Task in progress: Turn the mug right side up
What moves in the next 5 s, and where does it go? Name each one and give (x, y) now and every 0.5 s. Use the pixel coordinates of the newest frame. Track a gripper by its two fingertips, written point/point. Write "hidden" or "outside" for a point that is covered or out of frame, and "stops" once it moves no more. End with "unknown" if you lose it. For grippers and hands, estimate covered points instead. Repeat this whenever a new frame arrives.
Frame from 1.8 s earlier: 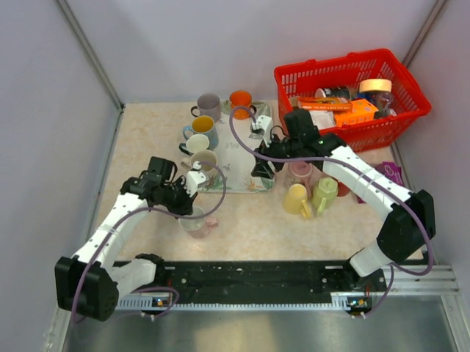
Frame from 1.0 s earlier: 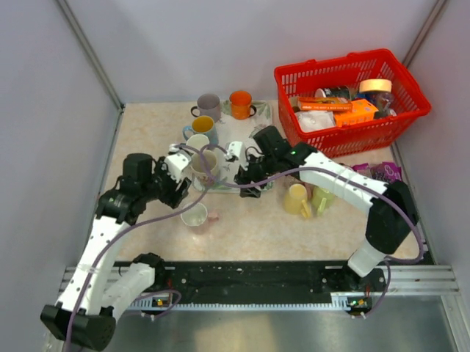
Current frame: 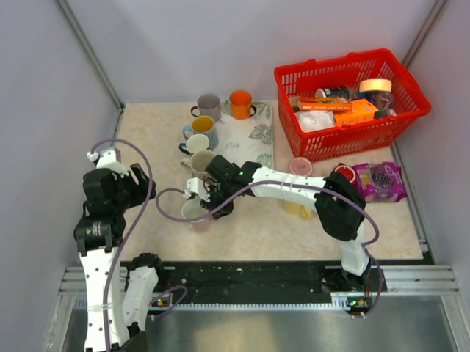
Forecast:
pale pink mug with white interior: (198, 215) (214, 183) (230, 151) (235, 131) (230, 120) (227, 115) stops
yellow mug: (297, 200) (297, 200) (297, 200) (297, 200) (297, 200) (297, 200) (297, 200) (297, 200) (297, 200) (290, 200) (282, 200)
robot's left gripper: (135, 189)/(154, 182) (139, 186)/(156, 179) (152, 176)/(166, 174) (145, 173)/(158, 170) (143, 172)/(155, 169) (145, 170)/(156, 166) (149, 172)/(160, 169) (151, 170)/(163, 173) (162, 172)/(173, 180) (166, 173)/(177, 180) (166, 172)/(177, 180)
robot's right gripper: (215, 216)/(215, 214) (256, 176)/(256, 173) (255, 152)/(256, 149) (243, 132)/(244, 130) (240, 129)/(243, 123) (239, 129)/(245, 120) (241, 131)/(248, 118) (283, 192)/(291, 170) (296, 209)/(304, 193) (270, 201)/(275, 190) (283, 202)/(290, 185)

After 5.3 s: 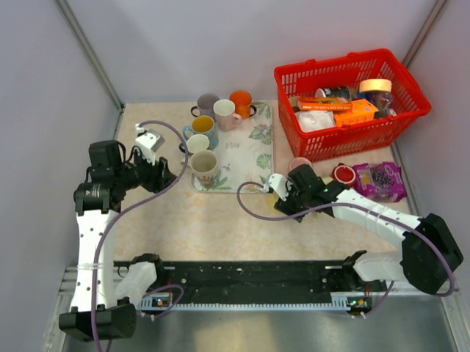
yellow mug: (280, 201) (259, 185) (233, 157) (229, 156) (224, 188) (221, 212) (226, 213) (230, 213) (231, 209) (237, 186) (242, 164)
robot's left gripper: (167, 171)/(178, 178) (174, 166)/(185, 179) (200, 155)/(203, 178) (219, 152)/(219, 158) (217, 175)/(217, 175) (213, 207)/(213, 208) (219, 204)/(220, 205) (224, 192)/(231, 200) (174, 133)/(197, 134) (141, 152)/(162, 143) (144, 166)/(162, 155)
robot's right gripper: (289, 214)/(295, 200) (277, 201)/(278, 199) (241, 162)/(241, 161) (239, 172)/(238, 172) (247, 160)/(252, 156) (268, 164)/(286, 150) (275, 174)/(293, 158) (277, 179)/(290, 159) (260, 206)/(258, 182) (242, 210)/(240, 202) (252, 197)/(252, 195)

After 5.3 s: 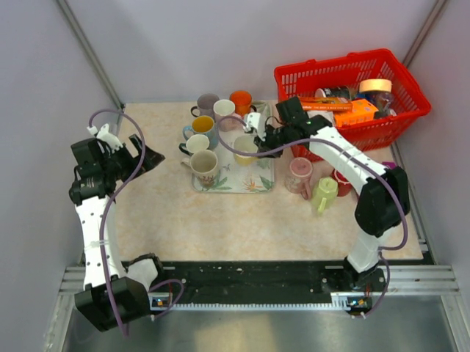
yellow mug: (246, 150) (237, 143) (234, 136) stops
tall pink patterned mug: (299, 176) (299, 176) (299, 176) (299, 176) (299, 176) (298, 176) (295, 178) (291, 191) (266, 204) (247, 204) (241, 203)
robot's left gripper: (144, 167)/(163, 156) (143, 170)/(162, 161) (141, 170)/(160, 161) (139, 168)/(159, 158) (139, 162)/(158, 153) (142, 159)/(159, 149) (147, 155)/(161, 146) (148, 156)/(161, 148) (147, 153)/(160, 145) (142, 151)/(159, 145) (140, 149)/(158, 142)
robot's right gripper: (258, 156)/(259, 153) (246, 148)/(247, 146) (241, 144)/(245, 137) (259, 152)/(267, 137) (290, 191)/(303, 180) (296, 185)/(311, 177) (303, 192)/(306, 190) (308, 209)/(310, 206) (288, 213)/(289, 210) (267, 213)/(268, 200) (264, 216)/(266, 201)

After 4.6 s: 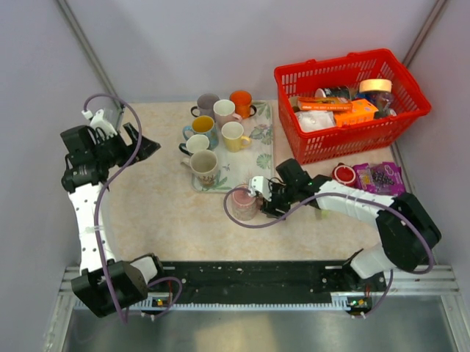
tall pink patterned mug: (245, 203) (240, 203) (239, 203) (236, 199) (249, 174) (234, 153) (236, 153) (236, 165) (217, 215) (216, 226) (217, 225)
robot's left gripper: (141, 151)/(158, 144) (140, 149)/(158, 142) (142, 150)/(159, 145) (143, 150)/(160, 146) (175, 143)/(192, 158) (204, 156)/(209, 182) (228, 152)/(230, 161) (229, 155)/(229, 156) (216, 203)/(217, 204) (212, 211)/(213, 213) (209, 189)/(215, 200)
robot's right gripper: (268, 215)/(269, 199) (262, 215)/(264, 201) (257, 208)/(259, 193) (252, 206)/(252, 204) (264, 190)/(265, 188) (243, 172)/(243, 172) (241, 173)/(241, 174) (245, 169)/(245, 173) (258, 166)/(267, 157) (273, 173)/(287, 156) (269, 180)/(280, 161)

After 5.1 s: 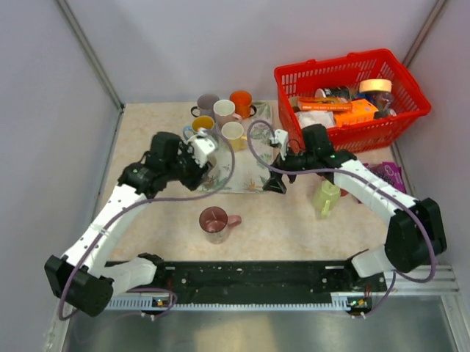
tall pink patterned mug: (217, 224) (217, 224) (217, 224) (215, 220) (254, 195) (261, 160) (265, 148) (260, 137) (259, 130) stops
robot's left gripper: (198, 168)/(207, 179) (156, 155)/(169, 157) (154, 161)/(165, 161) (153, 160)/(164, 160) (153, 159)/(164, 159) stops
robot's right gripper: (263, 188)/(271, 167) (245, 214)/(241, 196) (238, 224)/(232, 207) (231, 218)/(230, 215) (266, 194)/(266, 190) (272, 165)/(275, 163) (274, 155)/(278, 154) (266, 145)/(269, 144) (261, 138)/(265, 137) (259, 142)/(273, 138) (304, 173)/(323, 166)

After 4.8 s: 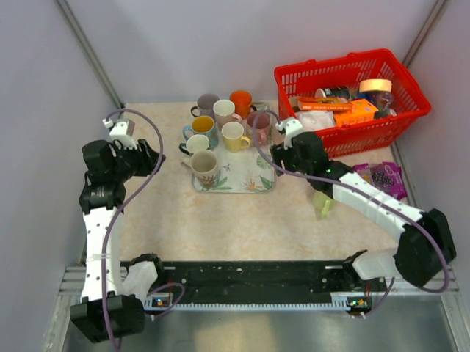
light green mug: (327, 196) (327, 196) (318, 198) (278, 207) (256, 208) (246, 204) (246, 204) (246, 201) (239, 176) (233, 152) (235, 150)
robot's left gripper: (153, 156)/(164, 156) (155, 154)/(165, 153) (154, 151)/(165, 151) (154, 151)/(164, 151) (151, 151)/(163, 152) (148, 150)/(163, 152) (149, 152)/(163, 153) (149, 152)/(163, 153) (159, 150)/(173, 157) (214, 159)/(219, 176) (224, 153)/(224, 153)
robot's right gripper: (274, 160)/(291, 153) (322, 180)/(348, 175) (316, 192)/(336, 189) (273, 207)/(286, 194) (244, 209)/(247, 186) (260, 220)/(263, 196) (259, 214)/(265, 200) (263, 212)/(264, 210) (258, 195)/(259, 193) (240, 178)/(240, 177) (243, 173)/(242, 174)

